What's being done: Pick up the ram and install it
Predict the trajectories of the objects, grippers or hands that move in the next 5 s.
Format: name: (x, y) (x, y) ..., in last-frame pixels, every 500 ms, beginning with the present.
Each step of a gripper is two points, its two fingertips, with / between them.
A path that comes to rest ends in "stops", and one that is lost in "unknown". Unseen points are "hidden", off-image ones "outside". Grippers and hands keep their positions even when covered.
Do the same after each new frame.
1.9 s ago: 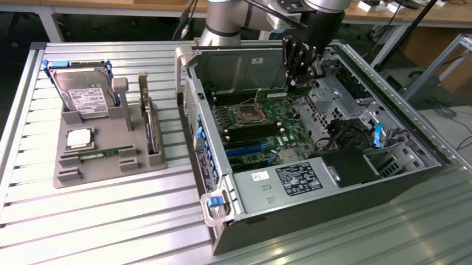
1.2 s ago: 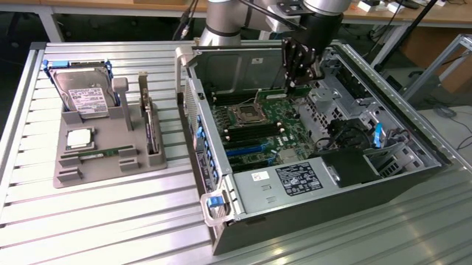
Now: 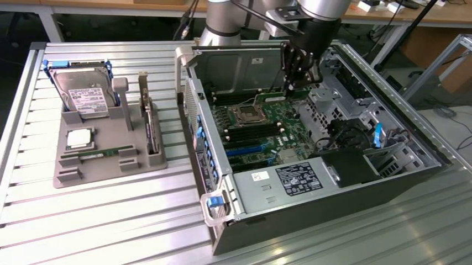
green RAM stick: (282, 97) (281, 98) (281, 99) (280, 100) (280, 101) (279, 102) (279, 103) stops
robot gripper: (288, 95)/(288, 91) (288, 96)/(287, 93) (287, 97)/(287, 94) (287, 98)/(286, 95) (286, 100)/(286, 96) (286, 101)/(285, 97) (285, 102)/(285, 98) stops

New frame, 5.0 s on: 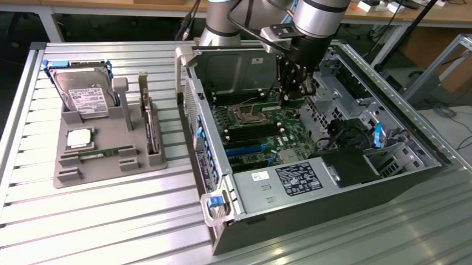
green RAM stick: (278, 107) (278, 108) (277, 109) (276, 110) (276, 111) (275, 112) (275, 113) (274, 114) stops
robot gripper: (284, 105)/(283, 101) (283, 106)/(283, 102) (283, 107)/(282, 104) (283, 109)/(282, 105) (282, 109)/(281, 106) (282, 110)/(281, 107) (281, 112)/(280, 108) (280, 113)/(280, 109) stops

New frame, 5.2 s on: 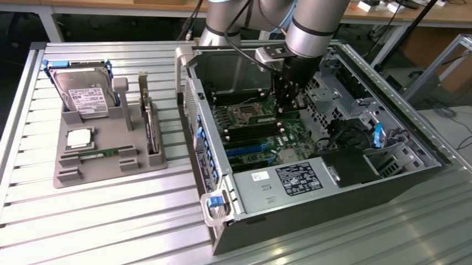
green RAM stick: (273, 118) (272, 119) (272, 120) (271, 121) (270, 121) (269, 122) (266, 123) (259, 124) (256, 126) stops
robot gripper: (279, 116)/(278, 113) (278, 117)/(278, 114) (278, 118)/(277, 114) (277, 119)/(276, 115) (276, 120)/(275, 116) (275, 121)/(274, 117) (272, 122)/(271, 118) (265, 123)/(264, 119) (262, 125)/(261, 121) stops

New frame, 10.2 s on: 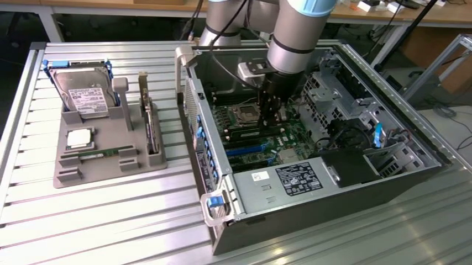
robot gripper: (264, 129)/(263, 125) (277, 124)/(276, 121) (289, 119)/(288, 116) (295, 115)/(295, 112) (296, 112)/(296, 109) (289, 117)/(288, 114) (285, 119)/(285, 116) (284, 121)/(284, 118) stops

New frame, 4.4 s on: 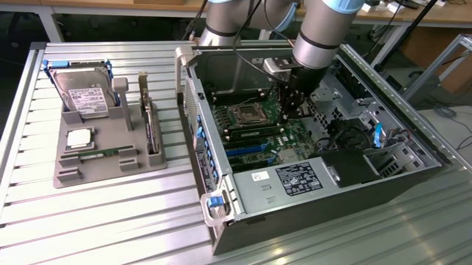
robot gripper: (282, 123)/(282, 120) (282, 123)/(281, 120) (281, 123)/(281, 120) (279, 123)/(278, 120) (268, 125)/(267, 122) (257, 126)/(256, 123) (251, 128)/(250, 125) (246, 129)/(246, 126) (242, 130)/(241, 127) (257, 128)/(257, 125) (273, 126)/(272, 123)

